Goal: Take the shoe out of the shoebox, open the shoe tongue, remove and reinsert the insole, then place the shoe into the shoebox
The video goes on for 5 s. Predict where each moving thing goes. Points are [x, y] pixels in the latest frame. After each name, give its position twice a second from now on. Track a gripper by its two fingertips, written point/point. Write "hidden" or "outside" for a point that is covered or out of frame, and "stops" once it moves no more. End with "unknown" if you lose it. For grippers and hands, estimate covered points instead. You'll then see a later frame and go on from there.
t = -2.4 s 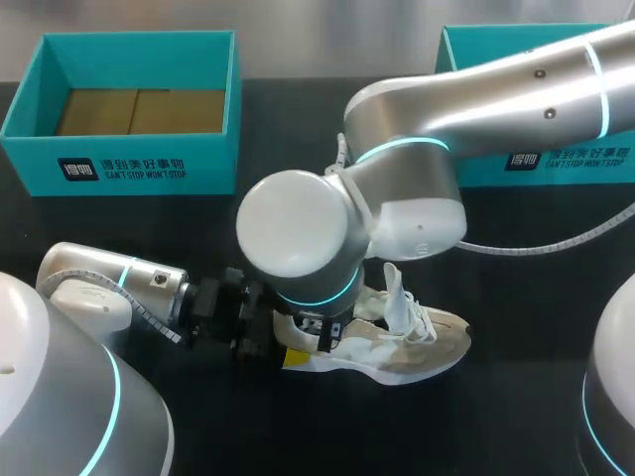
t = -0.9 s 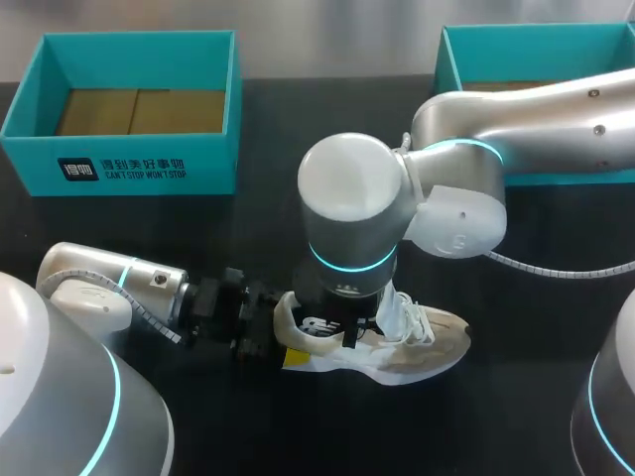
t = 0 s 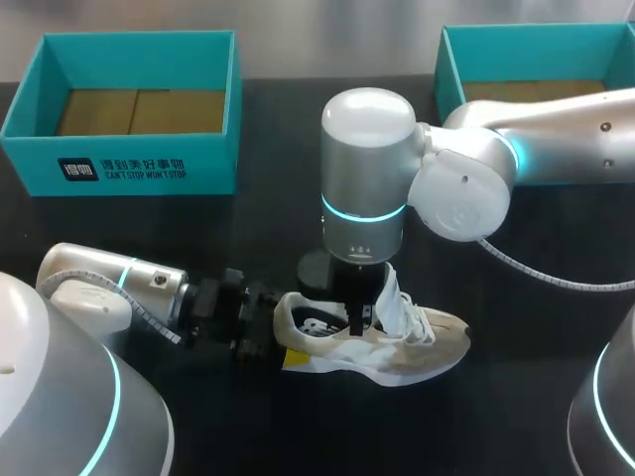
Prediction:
black insole with white logo: [368, 338] [369, 338] [371, 337] [370, 334] [368, 329] [360, 326] [353, 322] [348, 320] stops
robot's right gripper: [354, 336]/[354, 333] [355, 339]/[355, 337] [361, 339]/[361, 337] [366, 327]/[366, 325] [361, 320]/[361, 318] [348, 306]/[347, 304] [333, 309]/[333, 307] [339, 319]/[333, 292] [333, 318]/[325, 278] [324, 316]/[316, 270] [324, 298]/[309, 266]

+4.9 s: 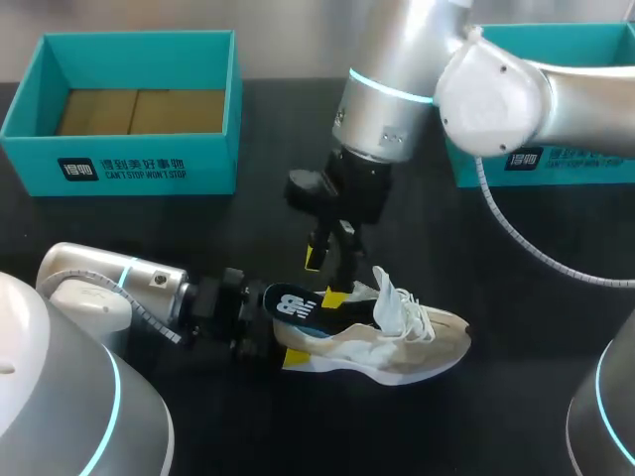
black insole with white logo: [346, 320] [346, 320] [346, 320] [346, 320] [346, 320] [346, 320] [339, 317] [336, 315] [335, 314] [335, 314] [331, 310]
robot's right gripper: [325, 301]/[309, 266] [318, 297]/[305, 275] [315, 295]/[306, 282] [314, 303]/[305, 294] [320, 311]/[312, 304] [323, 315]/[319, 311] [313, 307]/[312, 307] [310, 310]/[302, 305] [314, 317]/[306, 313] [311, 312]/[305, 308] [303, 305]/[303, 305]

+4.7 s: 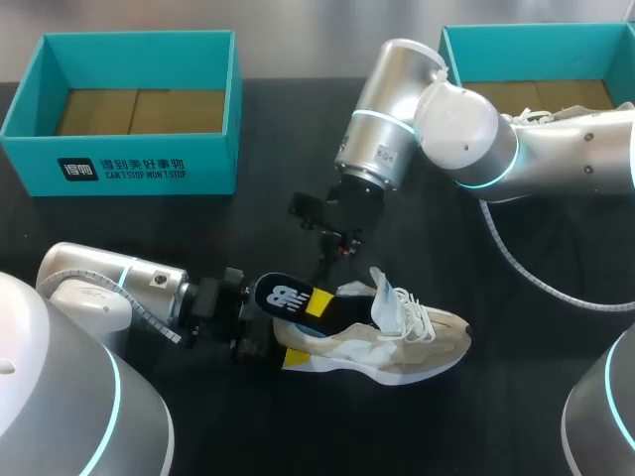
black insole with white logo: [337, 314] [327, 306] [316, 295] [302, 268] [295, 236] [301, 212] [348, 198] [370, 181] [406, 180] [415, 179] [426, 180]
robot's right gripper: [309, 309]/[305, 307] [297, 298]/[296, 298] [291, 283]/[290, 283] [273, 249]/[272, 249] [269, 216]/[269, 215] [276, 186]/[276, 185] [324, 166]/[324, 165] [351, 143]/[350, 142] [391, 139]/[391, 138] [399, 138]/[398, 137] [411, 141]/[410, 140]

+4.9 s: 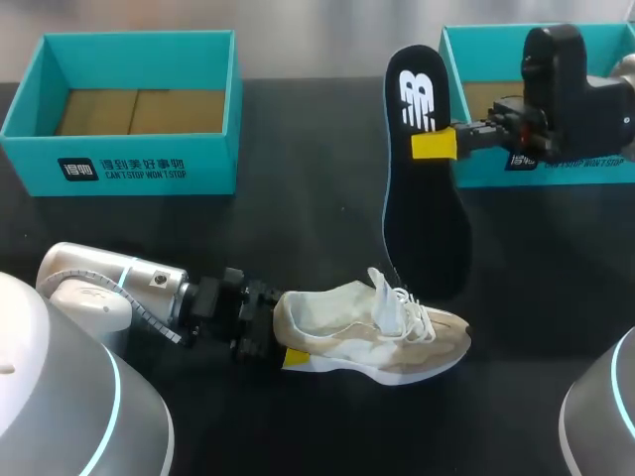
robot's left gripper: [314, 309]/[307, 350] [314, 309]/[307, 350] [308, 306]/[301, 352] [298, 307]/[291, 353] [292, 304]/[283, 348] [285, 300]/[279, 345] [273, 302]/[271, 350] [277, 302]/[272, 349] [283, 303]/[278, 351] [284, 299]/[281, 348] [286, 272]/[284, 321]

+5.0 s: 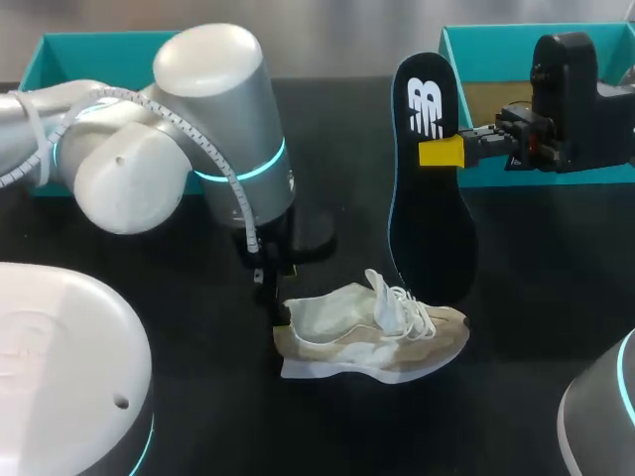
beige and white sneaker: [369, 336] [369, 336] [369, 336] [369, 336] [369, 334] [363, 323] [343, 310] [326, 309] [318, 317] [311, 322] [309, 327]
robot's left gripper: [286, 272]/[284, 321] [309, 264]/[306, 312] [332, 271]/[331, 318] [340, 283]/[340, 317] [341, 295]/[340, 307] [344, 292]/[344, 295] [326, 268]/[324, 271] [321, 263]/[318, 265] [323, 273]/[319, 274] [326, 271]/[322, 271] [322, 283]/[318, 284]

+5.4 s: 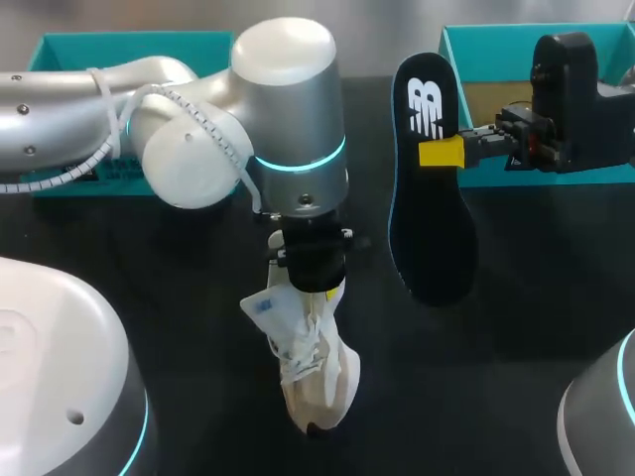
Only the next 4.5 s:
beige and white sneaker: [309, 333] [320, 339] stops
robot's left gripper: [324, 290]/[320, 290] [334, 299]/[330, 299] [342, 304]/[339, 304] [354, 303]/[339, 304] [372, 274]/[320, 283] [361, 216]/[314, 237] [338, 165]/[307, 193] [317, 132]/[300, 164] [299, 115]/[294, 155] [296, 106]/[297, 146]

